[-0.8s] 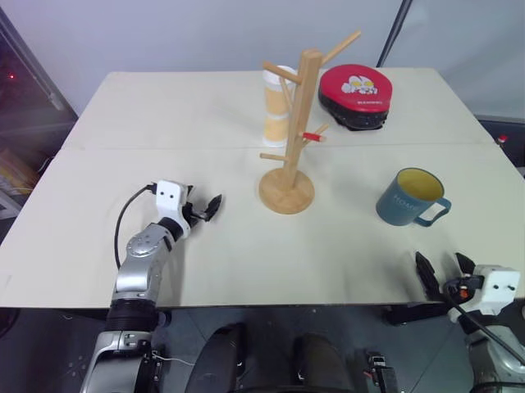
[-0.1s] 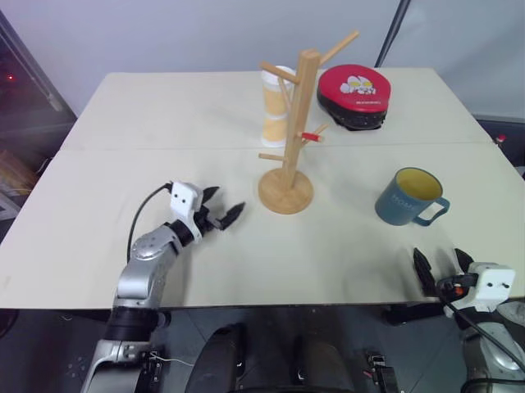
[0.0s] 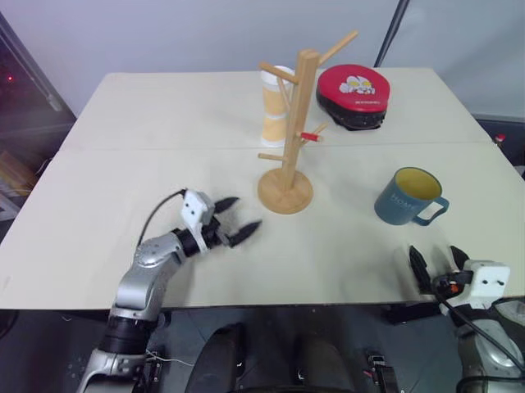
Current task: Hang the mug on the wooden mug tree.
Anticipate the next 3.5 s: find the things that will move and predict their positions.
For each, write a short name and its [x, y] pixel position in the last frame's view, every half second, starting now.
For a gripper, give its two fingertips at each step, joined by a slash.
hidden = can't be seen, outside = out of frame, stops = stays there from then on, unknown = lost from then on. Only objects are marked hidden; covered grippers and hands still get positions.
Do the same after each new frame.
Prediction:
blue mug with yellow interior: [411, 197] [411, 197] [399, 203] [388, 208] [355, 219] [311, 178] [302, 166] [293, 166]
left gripper: [240, 197]/[262, 220] [267, 214]/[283, 248] [267, 214]/[283, 247] [267, 213]/[284, 246] [264, 212]/[281, 244] [250, 192]/[270, 223] [252, 163]/[273, 199] [254, 155]/[275, 192]
right gripper: [411, 245]/[451, 246] [416, 224]/[459, 227] [410, 219]/[439, 220] [404, 214]/[420, 213] [377, 207]/[381, 203] [334, 153]/[338, 146] [324, 141]/[328, 134] [314, 150]/[332, 116]

